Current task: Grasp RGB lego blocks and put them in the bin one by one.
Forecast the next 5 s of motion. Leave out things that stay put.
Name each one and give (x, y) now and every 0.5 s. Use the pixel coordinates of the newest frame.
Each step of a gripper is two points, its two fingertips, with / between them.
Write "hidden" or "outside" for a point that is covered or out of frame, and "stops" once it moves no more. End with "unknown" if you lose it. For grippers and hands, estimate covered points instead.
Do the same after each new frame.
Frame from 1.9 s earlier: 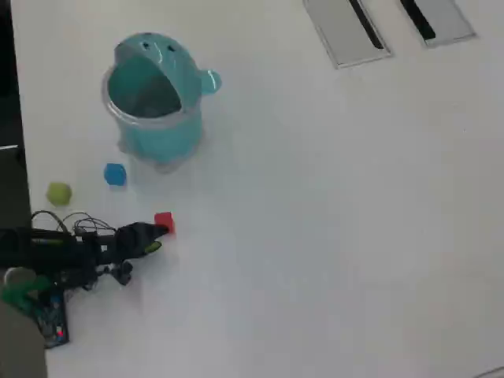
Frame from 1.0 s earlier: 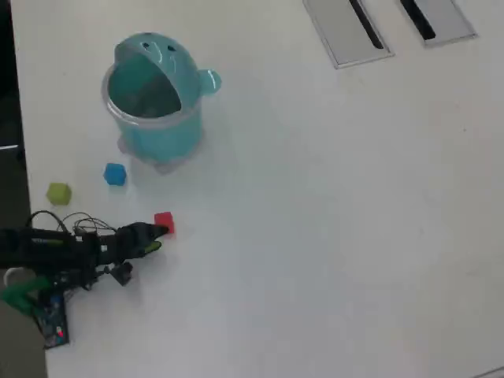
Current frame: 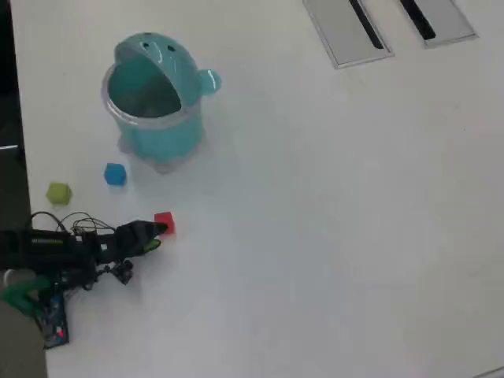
gripper: (166, 232)/(159, 241) (166, 233)/(160, 245) (169, 236)/(165, 250) (179, 227)/(176, 244) (184, 217)/(183, 235) (174, 177)/(180, 194) (148, 161)/(160, 170) (141, 179)/(154, 183) (127, 195)/(141, 195) (135, 205)/(149, 206) (141, 208)/(154, 209)

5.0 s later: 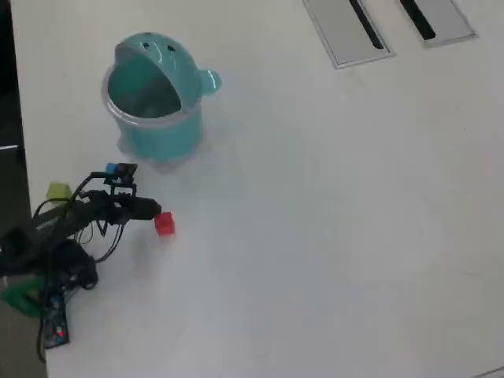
red block: (164, 223) (164, 223) (164, 223) (163, 223) (158, 223) (160, 214) (162, 184) (151, 146) (149, 126) (141, 95) (130, 80)
teal bin: (158, 98) (158, 98) (158, 98) (158, 98) (158, 98) (158, 98) (158, 97) (159, 90) (160, 86) stops
gripper: (141, 208)/(154, 209) (144, 210)/(157, 211) (156, 217)/(170, 218) (156, 222)/(168, 222) (153, 226)/(162, 226) (154, 219)/(162, 219) (158, 185)/(167, 184) (146, 140)/(154, 139) (152, 140)/(160, 141) (141, 97)/(149, 97) (126, 82)/(134, 82)

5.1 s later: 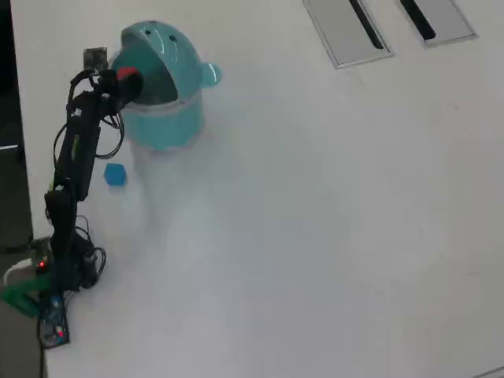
red block: (128, 77) (121, 65) (143, 82) (155, 96) (161, 102) stops
gripper: (127, 78)/(135, 77) (119, 65)/(128, 64) (129, 64)/(138, 63) (125, 75)/(139, 73) (110, 84)/(125, 82) (88, 115)/(104, 112) (76, 154)/(92, 150) (77, 186)/(92, 180) (69, 196)/(84, 191) (66, 204)/(81, 199) (60, 207)/(75, 202)

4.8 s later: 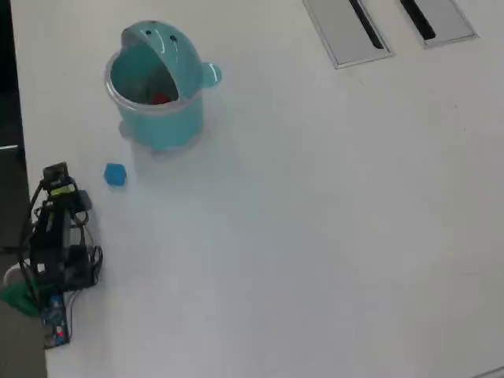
green block: (59, 194) (59, 194) (59, 194) (59, 191) (63, 168) (78, 133) (105, 87) (118, 61) hidden hidden hidden
gripper: (66, 209)/(81, 204) (54, 208)/(69, 202) (50, 201)/(64, 195) (55, 193)/(64, 190) (56, 179)/(65, 177) (72, 128)/(82, 128) (108, 72)/(118, 74) (118, 49)/(127, 52) (116, 52)/(128, 53) (110, 60)/(123, 60) (100, 91)/(114, 91)

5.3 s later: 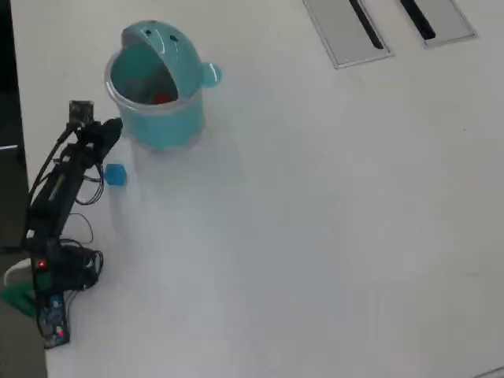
blue block: (115, 174) (115, 174) (115, 175) (116, 180) (114, 187) hidden hidden (112, 185) (110, 156) (108, 127) (109, 88)
gripper: (99, 118)/(113, 118) (93, 141)/(107, 141) (93, 152)/(106, 152) (102, 167)/(115, 168) (103, 164)/(116, 165) (107, 178)/(119, 180) (103, 187)/(116, 189) (104, 186)/(116, 188) (103, 174)/(112, 175) (98, 123)/(107, 125) (106, 88)/(116, 89)

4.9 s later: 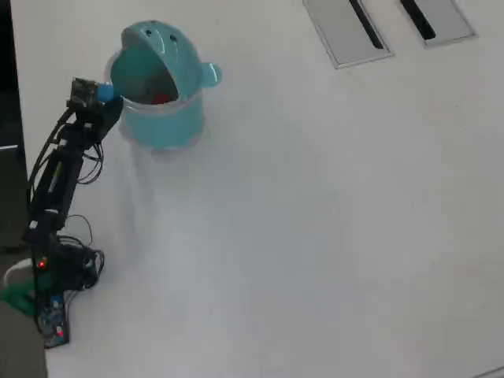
blue block: (106, 94) (124, 65) hidden hidden hidden hidden hidden hidden hidden hidden hidden
gripper: (104, 93)/(114, 95) (119, 63)/(129, 66) (121, 65)/(133, 66) (115, 81)/(127, 82) (104, 125)/(117, 126) (102, 143)/(116, 145) (114, 115)/(131, 128) (147, 125)/(159, 142) (170, 162)/(177, 176) (170, 208)/(172, 219) (169, 218)/(169, 228)

